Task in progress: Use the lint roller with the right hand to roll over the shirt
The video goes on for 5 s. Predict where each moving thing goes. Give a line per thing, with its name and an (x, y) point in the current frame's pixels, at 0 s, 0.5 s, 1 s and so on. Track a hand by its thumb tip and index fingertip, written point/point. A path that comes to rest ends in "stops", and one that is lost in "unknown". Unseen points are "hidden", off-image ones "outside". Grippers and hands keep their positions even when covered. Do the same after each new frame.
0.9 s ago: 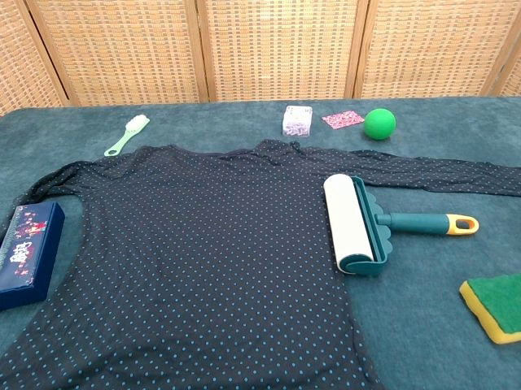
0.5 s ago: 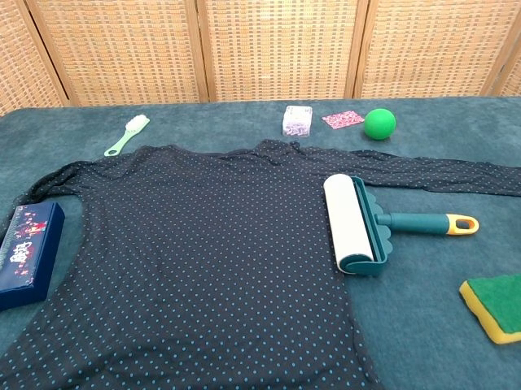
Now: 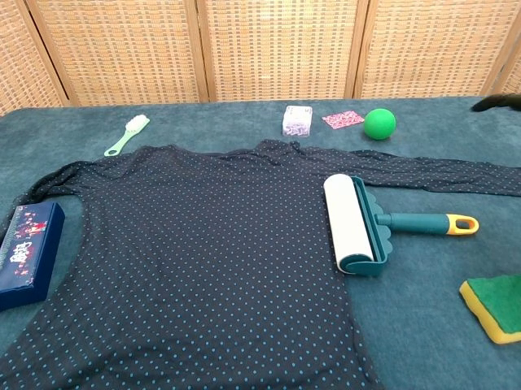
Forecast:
teal lint roller: (379, 223) (379, 223) (379, 223) (379, 223) (375, 219) (365, 187) (343, 173) (318, 191) (275, 224) (264, 234) (324, 198)
five-fingered robot hand: (519, 180)/(472, 109) (426, 224)/(402, 183) (416, 229)/(401, 204) (402, 240)/(390, 214) (398, 226)/(386, 207) (388, 184)/(375, 170) (362, 166)/(348, 156) (333, 184)/(318, 175) (289, 214)/(273, 206) (277, 221)/(260, 215) (335, 188)/(318, 183)

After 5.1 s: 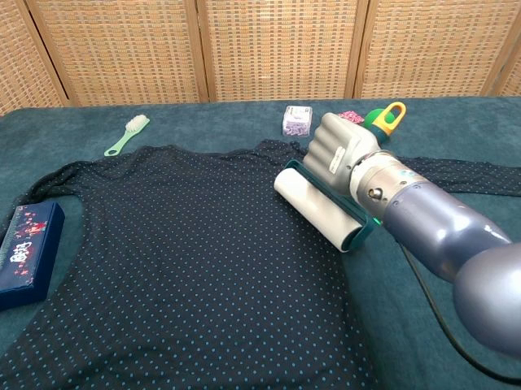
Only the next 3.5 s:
teal lint roller: (339, 188) (305, 202) (252, 234) (252, 240) (317, 200) (335, 199) (333, 208) (332, 210)
five-fingered robot hand: (350, 180)/(333, 175) (318, 192)/(300, 186) (265, 223)/(246, 218) (265, 228)/(247, 223) (332, 190)/(309, 179) (351, 189)/(303, 154) (429, 182)/(381, 100) outside

